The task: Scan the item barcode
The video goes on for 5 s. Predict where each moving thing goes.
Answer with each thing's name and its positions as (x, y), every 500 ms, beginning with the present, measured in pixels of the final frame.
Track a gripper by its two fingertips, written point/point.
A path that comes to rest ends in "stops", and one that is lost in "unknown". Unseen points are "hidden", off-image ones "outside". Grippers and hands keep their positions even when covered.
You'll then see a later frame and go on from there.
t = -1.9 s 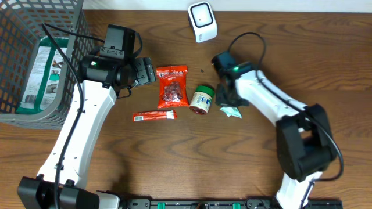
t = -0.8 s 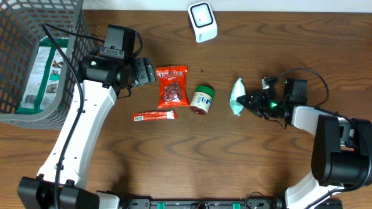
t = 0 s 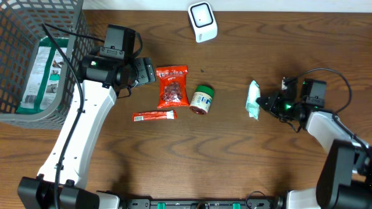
small light teal packet: (253, 100) (248, 100) (248, 100) (248, 100) (238, 96) (227, 88) (236, 90) (239, 91) (239, 92) stops
robot's right gripper: (259, 100)/(260, 101) (258, 94)/(265, 99) (237, 85)/(251, 86) (238, 98)/(250, 99) (236, 91)/(236, 91) (223, 80)/(223, 80) (244, 91)/(246, 94) (254, 90)/(257, 91) (237, 88)/(237, 88) (233, 90)/(238, 91) (242, 98)/(244, 99)

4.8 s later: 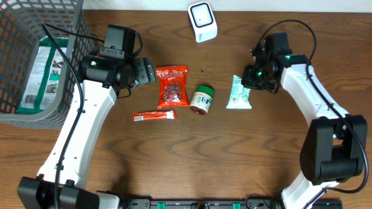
small light teal packet: (240, 93) (241, 96) (242, 98) (238, 98) (234, 97) (232, 97) (229, 97) stops
robot's left gripper: (124, 77)/(150, 71) (124, 77)/(150, 71) (124, 77)/(150, 71) (124, 77)/(150, 71) (124, 77)/(150, 71) (124, 77)/(150, 71) (124, 77)/(150, 71) (124, 77)/(150, 71) (125, 72)/(151, 66) (111, 45)/(138, 39) (5, 50)/(32, 31)
robot's right gripper: (242, 82)/(245, 83) (245, 104)/(249, 104) (242, 98)/(250, 99) (230, 98)/(237, 99) (230, 97)/(238, 99) (234, 96)/(243, 97) (229, 97)/(238, 98) (227, 95)/(237, 95) (236, 90)/(250, 91) (248, 90)/(273, 93) (251, 95)/(276, 99)

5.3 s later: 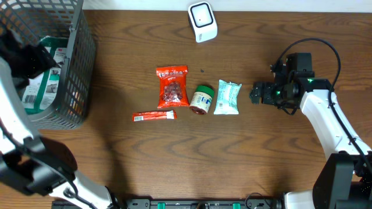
small orange pack: (76, 102) (76, 102) (76, 103) (76, 103) (61, 89) (44, 66) (118, 69) (205, 78) (220, 84) (210, 88) (208, 93)
jar with green lid: (202, 100) (202, 100) (202, 100) (202, 100) (202, 100) (202, 100) (202, 100) (202, 100) (200, 101) (197, 102) (194, 104)
robot's left gripper: (30, 78)/(55, 63) (52, 97)/(75, 85) (63, 101)/(80, 93) (76, 102)/(82, 100) (68, 87)/(71, 86) (27, 45)/(31, 43) (123, 57)/(127, 56) (210, 69)/(213, 68) (239, 89)/(242, 90) (213, 81)/(216, 81) (209, 90)/(212, 91)
robot's right gripper: (251, 95)/(276, 99) (251, 95)/(276, 99) (251, 95)/(276, 99) (251, 95)/(276, 99) (251, 95)/(276, 99) (251, 95)/(276, 99) (251, 90)/(276, 94) (283, 80)/(307, 92) (294, 81)/(316, 96) stops

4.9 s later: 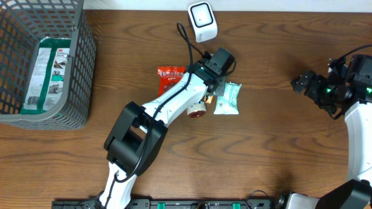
large green and white pouch: (47, 76) (47, 76) (47, 76) (47, 76) (47, 76) (47, 76) (47, 76) (47, 76) (47, 76) (43, 65) (21, 47)
robot's left gripper: (212, 87)/(215, 87) (207, 92)/(210, 92) (201, 90)/(219, 90) (194, 66)/(214, 68) (68, 8)/outside (4, 51)/(33, 35) (28, 64)/(55, 57) (41, 70)/(66, 65) (54, 75)/(67, 72) (56, 71)/(58, 70) outside
robot's right gripper: (292, 81)/(314, 96) (292, 82)/(314, 96) (292, 82)/(314, 96) (292, 82)/(314, 96) (279, 80)/(303, 92) (272, 81)/(297, 91) (267, 85)/(291, 96) stops

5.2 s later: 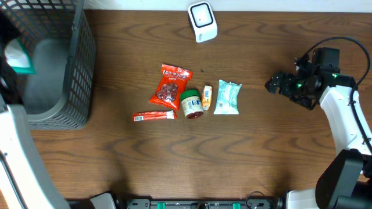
small light teal packet: (227, 98) (227, 98) (227, 98) (225, 97) (220, 97) stops
large green and white pouch: (9, 39) (152, 49) (229, 73) (260, 90) (249, 94) (247, 98) stops
robot's left gripper: outside (153, 34)/(155, 33) (261, 75)/(263, 75) (261, 89)/(263, 89) (249, 93)/(263, 91) (249, 81)/(269, 84) (154, 64)/(179, 65) (105, 70)/(132, 66) (106, 70)/(133, 67) (107, 72)/(134, 69) (107, 73)/(134, 70)
robot's right gripper: (266, 85)/(289, 95) (296, 70)/(319, 85) (318, 77)/(339, 96) (318, 77)/(339, 96) (317, 77)/(338, 95) (315, 78)/(336, 96) (272, 77)/(297, 87) (235, 86)/(256, 87) (220, 93)/(232, 93) (217, 102)/(217, 102) (217, 101)/(217, 101)

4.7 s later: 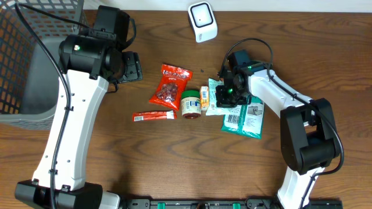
robot's right gripper: (218, 106)/(218, 106) (218, 86)/(219, 86) (225, 93)/(225, 93) (228, 86)/(228, 86) (226, 106)/(226, 105) (226, 104)/(226, 104) (226, 101)/(226, 101) (229, 103)/(229, 103) (225, 95)/(225, 95) (226, 94)/(229, 93) (215, 83)/(234, 79)

